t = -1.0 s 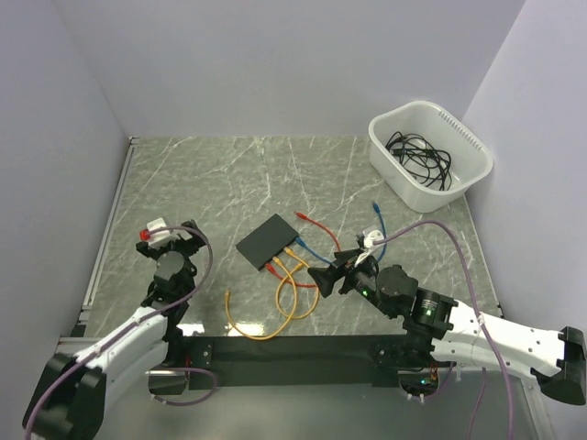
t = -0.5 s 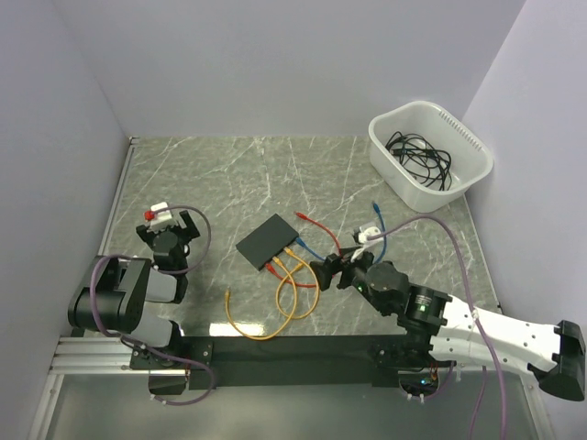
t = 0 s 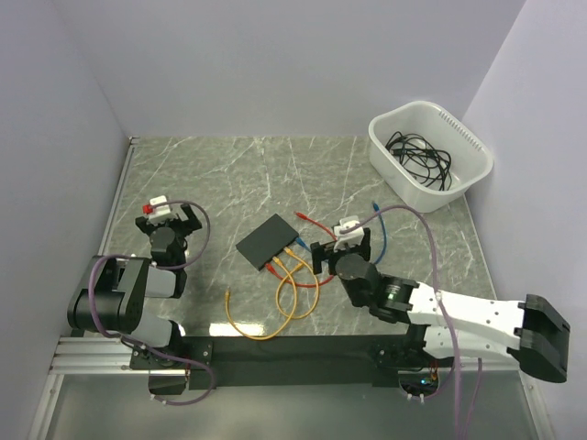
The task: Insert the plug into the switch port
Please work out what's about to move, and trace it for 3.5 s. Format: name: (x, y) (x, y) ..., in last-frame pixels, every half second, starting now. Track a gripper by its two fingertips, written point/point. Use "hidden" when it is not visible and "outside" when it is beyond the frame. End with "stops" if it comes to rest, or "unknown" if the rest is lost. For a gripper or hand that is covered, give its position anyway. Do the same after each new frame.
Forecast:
robot's right gripper: (315, 245)/(347, 236) (381, 206)/(412, 214) (387, 213)/(417, 221) (390, 206)/(419, 211) stops

